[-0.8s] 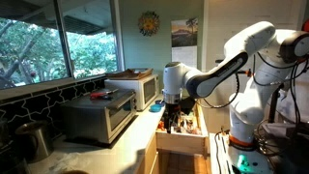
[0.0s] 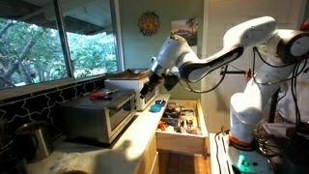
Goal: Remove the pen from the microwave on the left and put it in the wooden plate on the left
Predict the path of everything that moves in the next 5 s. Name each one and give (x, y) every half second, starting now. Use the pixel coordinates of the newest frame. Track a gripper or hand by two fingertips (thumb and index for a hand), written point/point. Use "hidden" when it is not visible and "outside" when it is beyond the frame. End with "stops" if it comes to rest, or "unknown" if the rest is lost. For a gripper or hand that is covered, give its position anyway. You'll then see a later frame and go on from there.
human hand: outside (234, 87)/(231, 91) (232, 87)/(230, 91) (260, 83)/(258, 86) (273, 80)/(271, 84) (282, 89)/(279, 92) (269, 89)/(267, 93) (275, 98)/(272, 102) (273, 101)/(269, 105) (270, 102)/(267, 106) (271, 94)/(268, 98)
gripper: (150, 91)/(142, 98) (142, 73)/(133, 73) (133, 80)/(125, 76) (124, 88)/(115, 84) (109, 95)/(97, 91) (116, 84)/(106, 83) (124, 89)/(116, 88) (125, 84)/(119, 87) (112, 91)/(106, 93) (111, 92)/(105, 94) (110, 95)/(106, 96)

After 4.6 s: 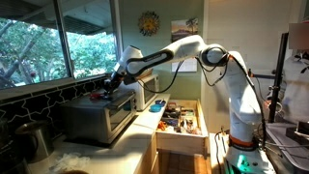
black pen: (103, 95) (103, 94) (103, 93) (99, 88) (89, 75) (80, 69) (75, 89) (73, 110) (85, 146) (87, 167) (75, 172)
human hand: (270, 102)/(267, 106) (271, 92)/(269, 96) (273, 81)/(270, 86) (274, 74)/(271, 79) outside outside outside outside outside outside outside
gripper: (111, 93)/(106, 95) (110, 95)/(107, 97) (110, 96)/(108, 97) (111, 81)/(109, 81) (101, 67)/(100, 66) (88, 70)/(87, 68) (90, 90)/(88, 88) (88, 105)/(86, 103) (97, 140)/(94, 140) (94, 166)/(92, 168) (75, 172)/(74, 172)

